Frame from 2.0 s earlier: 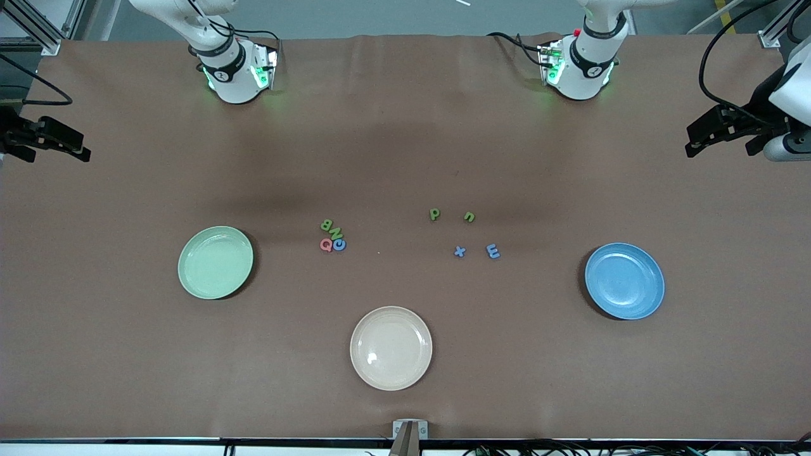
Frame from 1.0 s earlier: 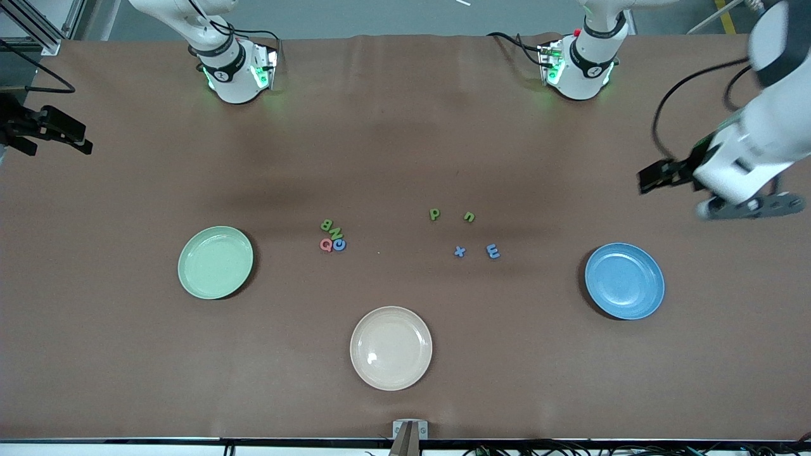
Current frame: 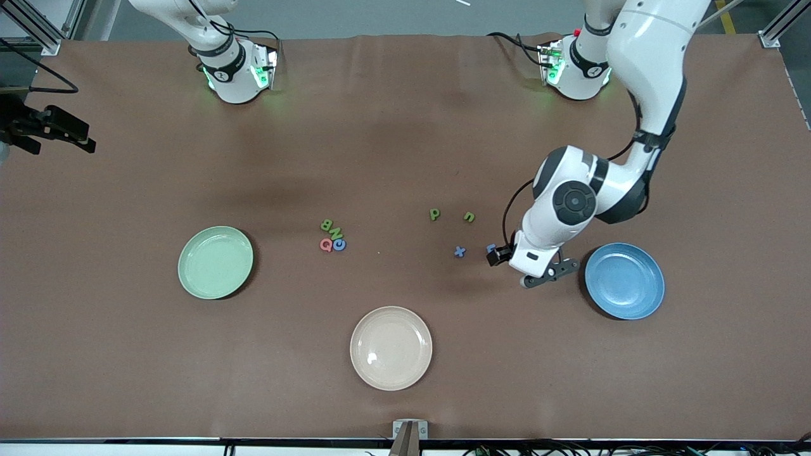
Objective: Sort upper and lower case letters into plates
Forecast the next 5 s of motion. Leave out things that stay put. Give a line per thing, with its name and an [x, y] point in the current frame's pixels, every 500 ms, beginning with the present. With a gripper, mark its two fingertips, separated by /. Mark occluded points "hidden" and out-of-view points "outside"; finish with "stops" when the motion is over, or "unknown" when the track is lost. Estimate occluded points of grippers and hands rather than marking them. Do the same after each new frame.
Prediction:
blue letter m: [493, 251] hidden hidden hidden hidden [631, 279] hidden [631, 279] stops
robot's left gripper: [496, 262]/[527, 251] [488, 256]/[509, 248] [484, 255]/[501, 248] [495, 260]/[504, 257] [580, 281]/[589, 277] [621, 283]/[633, 278] [576, 288]/[606, 275] [497, 278]/[523, 259] [462, 270]/[479, 248] [455, 262]/[467, 242] [458, 258]/[463, 250]
robot's right gripper: [43, 150]/[93, 148] [46, 159]/[95, 158] [46, 176]/[95, 175] [41, 178]/[91, 177] [37, 191]/[87, 190] [78, 224]/[123, 224] [165, 235]/[204, 242] [243, 236]/[276, 248] [289, 239]/[318, 252] [305, 242]/[332, 254] [309, 241]/[336, 253]

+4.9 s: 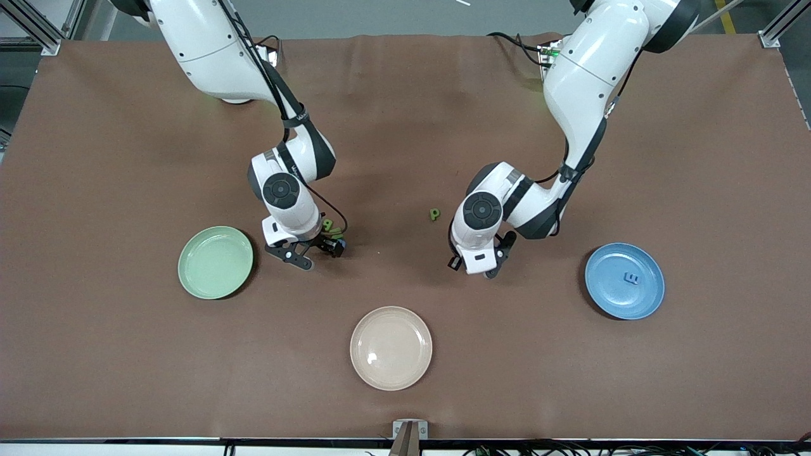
pink letter Q: hidden [326, 244] [326, 244] [310, 250] [297, 255] hidden hidden [222, 250] [223, 250] hidden hidden
robot's left gripper: [458, 258]/[463, 250] [475, 273]/[480, 265] [563, 292]/[569, 285] [609, 281]/[616, 274] [594, 284]/[614, 264] [522, 265]/[543, 242] [484, 246]/[500, 224] [467, 233]/[481, 212] [463, 227]/[474, 211] [470, 232]/[475, 225] [535, 274]/[541, 267]
robot's right gripper: [307, 242]/[335, 254] [315, 238]/[341, 249] [319, 240]/[337, 247] [319, 242]/[332, 247] [286, 251]/[298, 255] [237, 257]/[250, 259] [207, 254]/[220, 256] [216, 248]/[228, 249] [214, 244]/[234, 246] [211, 246]/[244, 250] [248, 240]/[280, 249]

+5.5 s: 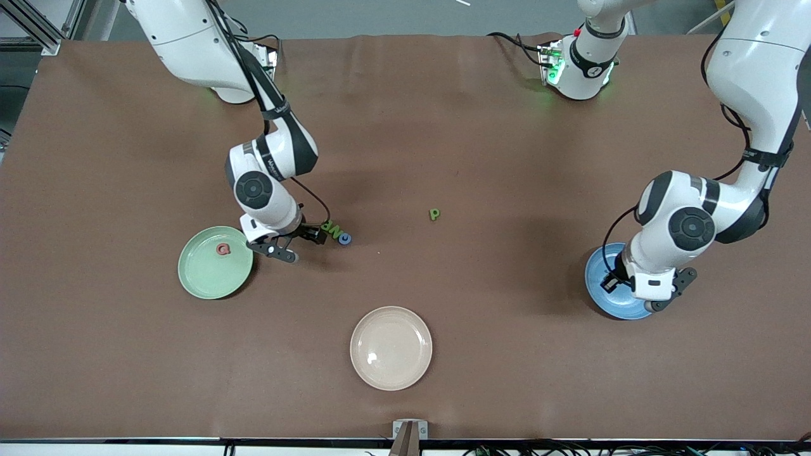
green letter p: [435, 214] [435, 214] [435, 214] [435, 214] hidden hidden hidden hidden hidden [617, 293] [617, 293]
green letter B: [326, 225] [326, 225] [326, 225] hidden [323, 227] [317, 232] [272, 246] [231, 259] [234, 258] [239, 257] hidden
robot's left gripper: [607, 284]/[614, 277] [596, 288]/[617, 269] [502, 264]/[526, 243] [450, 232]/[469, 220] [425, 216]/[442, 210] [429, 217]/[443, 212] [438, 226]/[447, 222] [509, 268]/[517, 262] [592, 286]/[601, 280] [621, 288]/[632, 281] [626, 295]/[658, 278]
robot's right gripper: [289, 231]/[319, 241] [295, 225]/[323, 235] [301, 224]/[329, 234] [314, 218]/[340, 229] [323, 222]/[335, 226] [320, 225]/[330, 229] [269, 243]/[280, 246] [229, 254]/[240, 256] [231, 254]/[243, 256] [220, 253]/[250, 257] [229, 250]/[261, 257]

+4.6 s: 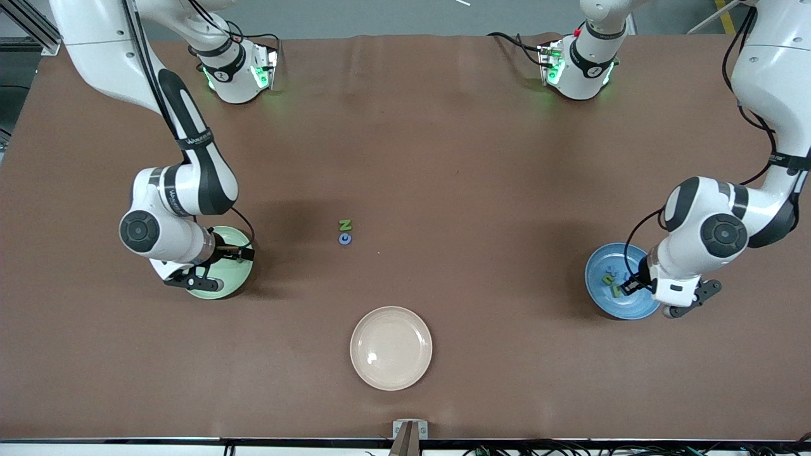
robot's left gripper: [625, 290]/[640, 280] [623, 295]/[657, 278] [655, 278]/[697, 264] [678, 246]/[728, 234] [722, 189]/[780, 180] [718, 167]/[775, 160] [707, 167]/[764, 162] stops
robot's right gripper: [217, 252]/[249, 256] [237, 250]/[270, 257] [277, 249]/[308, 258] [288, 247]/[319, 256] [296, 247]/[327, 256] [330, 240]/[359, 248] [340, 235]/[364, 241] [343, 238]/[357, 241] [328, 241]/[340, 244] [263, 252]/[276, 253] [210, 261]/[222, 260]

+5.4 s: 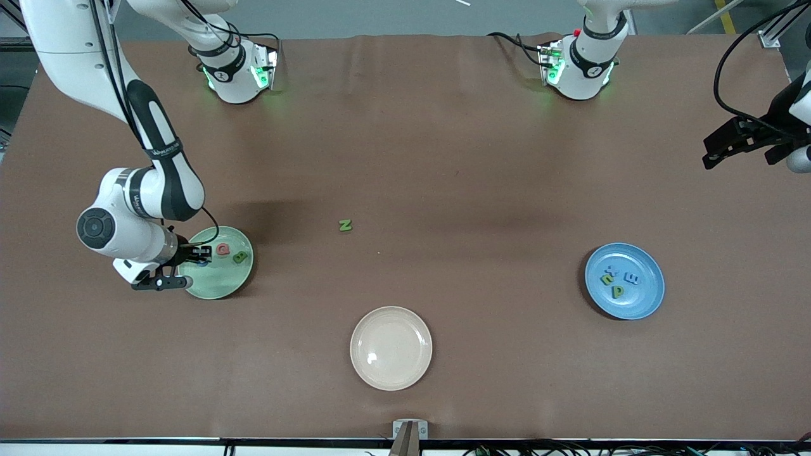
green letter N: [345, 225] [345, 225] [345, 225] [345, 225] [345, 225] [345, 225] [345, 225] hidden [340, 227] [319, 239] [269, 257]
robot's right gripper: [198, 259]/[210, 259] [196, 258]/[211, 257] [195, 259]/[228, 260] [250, 248]/[283, 253] [299, 236]/[332, 241] [320, 229]/[352, 232] [326, 222]/[357, 224] [331, 221]/[357, 223] [339, 224]/[351, 225] [320, 231]/[332, 233] [258, 256]/[271, 256]

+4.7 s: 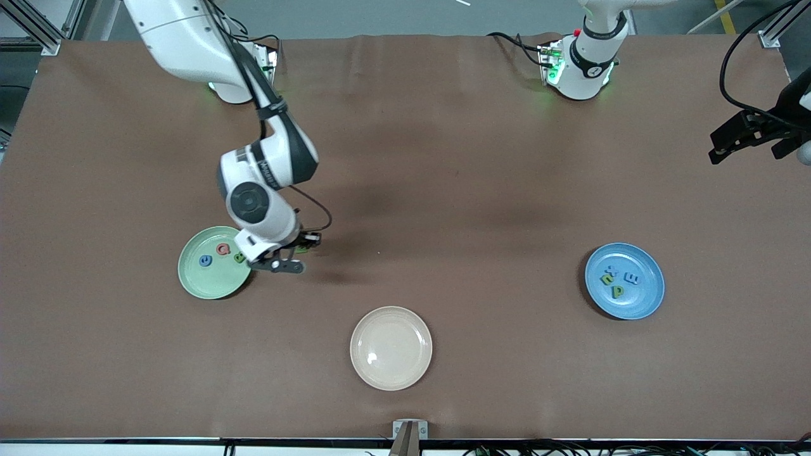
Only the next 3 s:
green letter N: [300, 250] [241, 265] [208, 274] [216, 279] stops
robot's right gripper: [294, 244]/[307, 245] [228, 264]/[241, 264] [199, 272]/[211, 271] [209, 276]/[221, 275] [201, 273]/[230, 271] [171, 271]/[206, 269] [115, 260]/[156, 259]

